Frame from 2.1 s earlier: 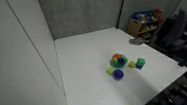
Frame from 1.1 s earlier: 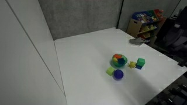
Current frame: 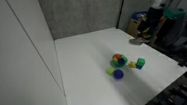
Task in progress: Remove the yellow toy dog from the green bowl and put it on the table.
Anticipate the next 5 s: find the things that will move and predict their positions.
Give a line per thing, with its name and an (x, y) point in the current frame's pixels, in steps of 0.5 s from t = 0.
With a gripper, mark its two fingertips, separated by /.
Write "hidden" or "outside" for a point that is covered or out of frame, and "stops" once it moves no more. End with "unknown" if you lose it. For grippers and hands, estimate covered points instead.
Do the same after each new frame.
gripper: (148, 35)/(139, 37) (140, 35)/(132, 38) (136, 35)/(129, 38) (134, 39)/(128, 42) (129, 43)/(123, 47) (128, 49)/(122, 52) (127, 53)/(122, 56) (124, 53)/(118, 56) (122, 55)/(116, 57) (122, 55)/(116, 58) (122, 57)/(116, 60)

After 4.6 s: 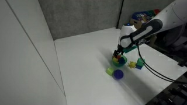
yellow toy dog: (115, 60) (116, 62) (115, 61) (111, 61) (116, 62) (118, 62) stops
green bowl: (120, 61) (120, 62) (119, 62) (116, 61) stops
orange toy: (117, 57) (117, 58) (116, 58) (113, 57) (114, 57) (113, 59) stops
dark blue block: (122, 61) (123, 62) (121, 63) (116, 62) (121, 60) (121, 58) (121, 58) stops
gripper: (122, 55)/(116, 58) (122, 57)/(116, 60) (121, 58)/(117, 60) (119, 57)/(117, 58) (117, 53)/(117, 53) (121, 53)/(118, 53) (126, 54)/(120, 56) (132, 56)/(124, 58) (129, 60)/(121, 61) (126, 60)/(118, 61) (122, 62)/(118, 62)

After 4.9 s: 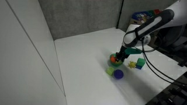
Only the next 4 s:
yellow toy dog: (118, 62) (117, 60) (116, 55) (120, 49) (130, 50) (140, 51) (146, 54) (147, 59) (148, 65)
green bowl: (117, 60) (113, 60) (111, 59) stops
dark blue block: (120, 58) (114, 57) (111, 55) (113, 56) (114, 56) stops
gripper: (122, 61)/(118, 62) (120, 61)/(118, 61) (118, 55)/(117, 55) (122, 48)/(121, 48) (133, 48)/(132, 48) (145, 50)/(144, 50) (152, 49)/(147, 49) (152, 44)/(145, 44) (151, 38)/(144, 40)

